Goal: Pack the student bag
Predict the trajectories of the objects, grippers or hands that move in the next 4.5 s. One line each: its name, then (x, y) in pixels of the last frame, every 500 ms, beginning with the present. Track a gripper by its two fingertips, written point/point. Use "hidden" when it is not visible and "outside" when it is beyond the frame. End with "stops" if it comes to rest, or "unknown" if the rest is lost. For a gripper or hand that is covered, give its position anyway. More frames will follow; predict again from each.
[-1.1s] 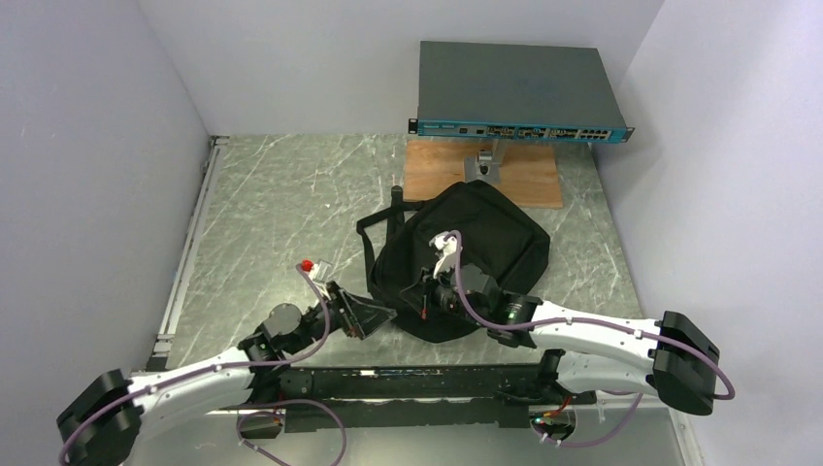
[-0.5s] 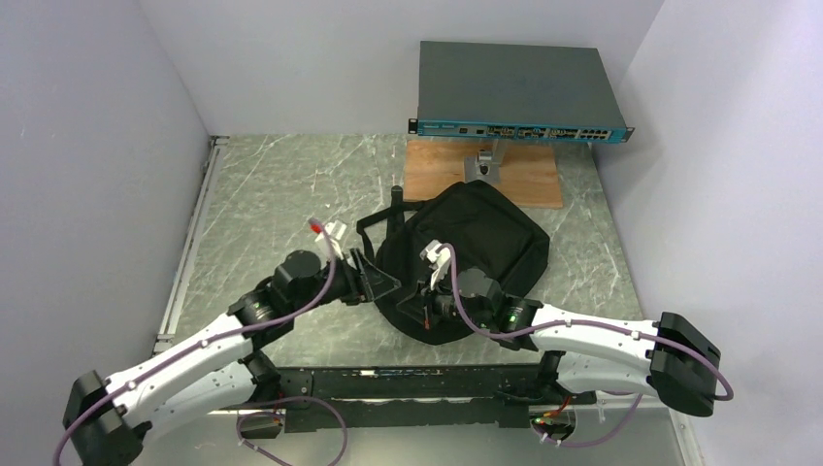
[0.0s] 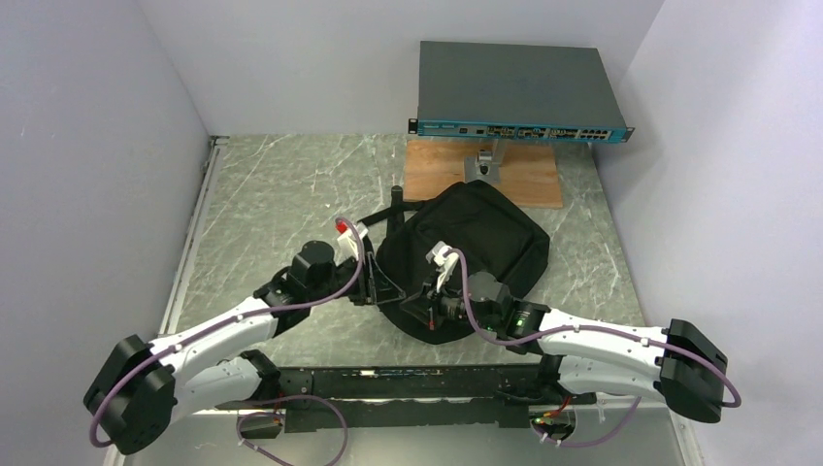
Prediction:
black backpack: (459, 260) (459, 260) (459, 260) (457, 263) (454, 271) (453, 275) (453, 276) (455, 282) stops
robot's left gripper: (397, 294)/(404, 294) (398, 297)/(401, 295) (405, 295)/(405, 295) (399, 297)/(399, 297) (362, 255)/(362, 255) (382, 260)/(382, 260) (377, 255)/(377, 255) (385, 246)/(385, 246) (325, 185)/(357, 184) (264, 177)/(302, 194)
robot's right gripper: (400, 304)/(400, 304) (401, 300)/(401, 300) (397, 306)/(413, 293) (421, 326)/(423, 325) (425, 353)/(425, 353) (395, 349)/(420, 323) (385, 315)/(385, 315) (396, 339)/(396, 339) (389, 282)/(422, 259) (474, 197)/(521, 182)

